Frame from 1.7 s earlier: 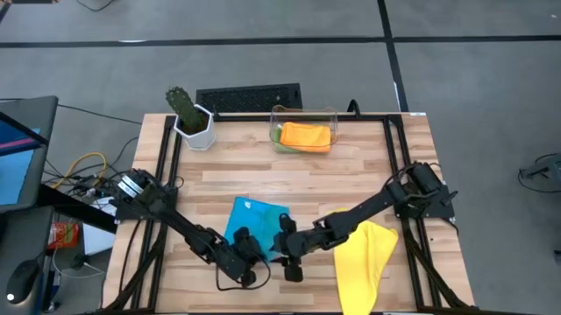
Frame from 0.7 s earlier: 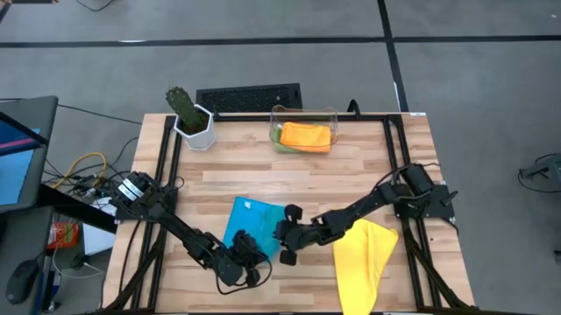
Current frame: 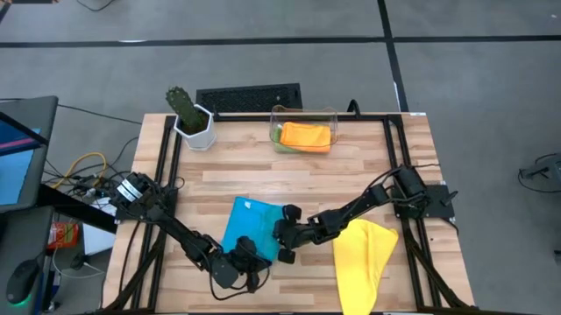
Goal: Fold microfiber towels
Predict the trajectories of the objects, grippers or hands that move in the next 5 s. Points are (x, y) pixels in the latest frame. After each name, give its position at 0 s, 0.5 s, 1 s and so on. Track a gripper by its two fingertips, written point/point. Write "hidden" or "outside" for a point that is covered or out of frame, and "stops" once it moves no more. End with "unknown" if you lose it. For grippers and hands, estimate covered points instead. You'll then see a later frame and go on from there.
robot's left gripper: (272, 263)/(272, 263) (266, 261)/(266, 261) (266, 258)/(266, 258) (263, 257)/(263, 257) (264, 258)/(264, 258) (263, 247)/(263, 247) (253, 232)/(253, 232) (253, 233)/(253, 233) (250, 228)/(250, 228) (239, 239)/(239, 239) (224, 250)/(225, 251)
robot's right gripper: (273, 236)/(273, 232) (268, 238)/(269, 234) (272, 250)/(273, 246) (273, 256)/(273, 252) (274, 256)/(275, 252) (277, 260)/(278, 256) (270, 258)/(271, 254) (270, 254)/(271, 250) (261, 255)/(262, 251) (259, 247)/(260, 243) (260, 250)/(261, 246)

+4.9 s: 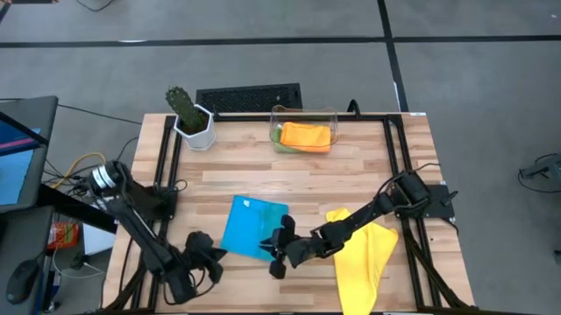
robot's left gripper: (226, 251)/(226, 252) (223, 248)/(228, 251) (225, 246)/(228, 248) (227, 247)/(227, 247) (227, 249)/(227, 249) (225, 249)/(225, 249) (220, 241)/(228, 244) (222, 243)/(227, 245) (228, 245)/(228, 245) (224, 249)/(224, 249) (240, 245)/(240, 245)
robot's right gripper: (259, 247)/(260, 243) (263, 260)/(263, 255) (259, 262)/(260, 257) (259, 257)/(259, 252) (252, 246)/(253, 242) (257, 259)/(258, 257) (258, 260)/(258, 258) (260, 259)/(260, 257) (263, 251)/(263, 250) (259, 253)/(260, 252) (264, 245)/(265, 244)

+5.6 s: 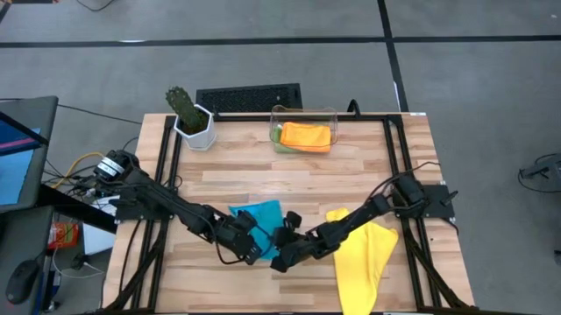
blue microfiber towel: (258, 230) (259, 231) (263, 230) (267, 230) (269, 230) stops
robot's left gripper: (256, 244)/(256, 244) (258, 246)/(258, 246) (266, 245)/(266, 245) (277, 249)/(277, 249) (281, 245)/(281, 245) (283, 247)/(283, 247) (285, 253)/(285, 253) (286, 252)/(287, 256) (282, 251)/(286, 261) (254, 228)/(259, 237) (232, 243)/(236, 250)
robot's right gripper: (268, 239)/(268, 238) (276, 250)/(276, 250) (276, 250)/(276, 249) (277, 250)/(277, 249) (278, 257)/(279, 254) (289, 254)/(290, 251) (289, 253)/(291, 250) (288, 252)/(289, 248) (293, 259)/(294, 256) (273, 258)/(273, 254) (280, 253)/(281, 249)

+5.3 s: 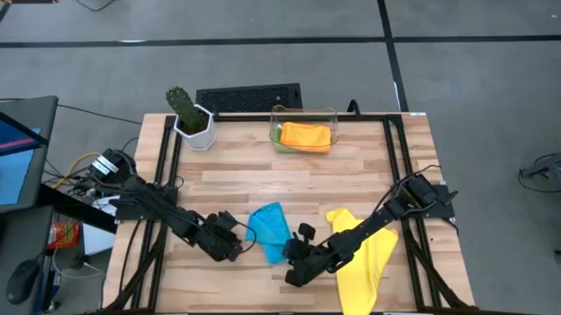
blue microfiber towel: (271, 233) (271, 233) (271, 233) (274, 236) (277, 238) (277, 238) (276, 237) (278, 238) stops
robot's left gripper: (236, 236)/(241, 241) (244, 229)/(249, 234) (249, 235)/(251, 237) (260, 244)/(260, 244) (267, 225)/(267, 225) (265, 218)/(270, 221) (263, 212)/(271, 219) (274, 228)/(278, 236) (273, 229)/(276, 235) (274, 225)/(277, 230) (276, 223)/(279, 228)
robot's right gripper: (282, 253)/(283, 249) (283, 252)/(284, 249) (283, 252)/(284, 249) (283, 252)/(284, 249) (284, 253)/(286, 250) (286, 255)/(287, 251) (284, 254)/(285, 251) (286, 260)/(288, 257) (286, 260)/(286, 259) (294, 255)/(295, 255) (281, 260)/(281, 259)

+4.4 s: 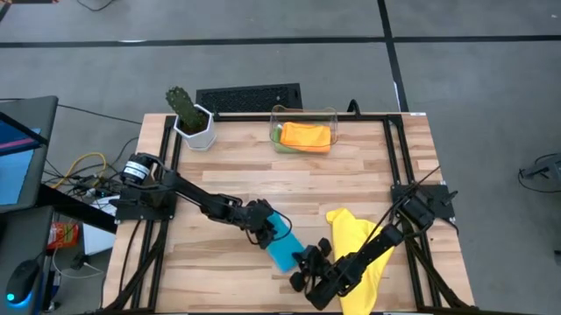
blue microfiber towel: (282, 242) (281, 241) (280, 241) (280, 240) (280, 239) (284, 244) (287, 248) (287, 245) (281, 232) (272, 210) (276, 198)
robot's left gripper: (274, 226)/(276, 231) (276, 223)/(279, 228) (272, 209)/(275, 214) (269, 210)/(271, 213) (268, 214)/(270, 216) (267, 223)/(270, 224) (267, 228)/(270, 230) (267, 223)/(269, 225) (243, 193)/(245, 196) (220, 176)/(222, 179) (219, 173)/(222, 176)
robot's right gripper: (294, 256)/(295, 255) (283, 256)/(283, 255) (284, 263)/(285, 262) (290, 259)/(291, 258) (307, 258)/(313, 255) (301, 268)/(314, 264) (307, 265)/(319, 262) (308, 252)/(316, 250) (305, 233)/(305, 233) (292, 204)/(292, 203) (297, 195)/(308, 190)

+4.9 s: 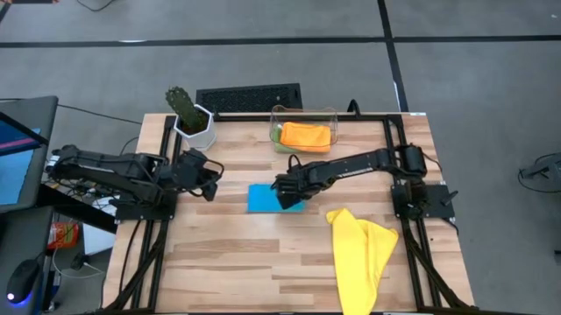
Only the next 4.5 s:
blue microfiber towel: (276, 198) (276, 198) (281, 198) (278, 160) (282, 142) (293, 138) (302, 134) stops
robot's left gripper: (219, 173)/(221, 176) (219, 171)/(222, 174) (219, 170)/(222, 173) (219, 171)/(222, 173) (218, 169)/(221, 171) (217, 165)/(220, 167) (217, 162)/(220, 164) (216, 161)/(220, 163) (217, 163)/(220, 165) (219, 172)/(227, 178)
robot's right gripper: (296, 196)/(304, 192) (292, 198)/(305, 194) (299, 196)/(300, 196) (279, 168)/(280, 167) (291, 122)/(292, 122) (313, 122)/(314, 122) (317, 130)/(320, 128) (321, 126)/(331, 120) (344, 142)/(354, 136) (372, 223)/(384, 218)

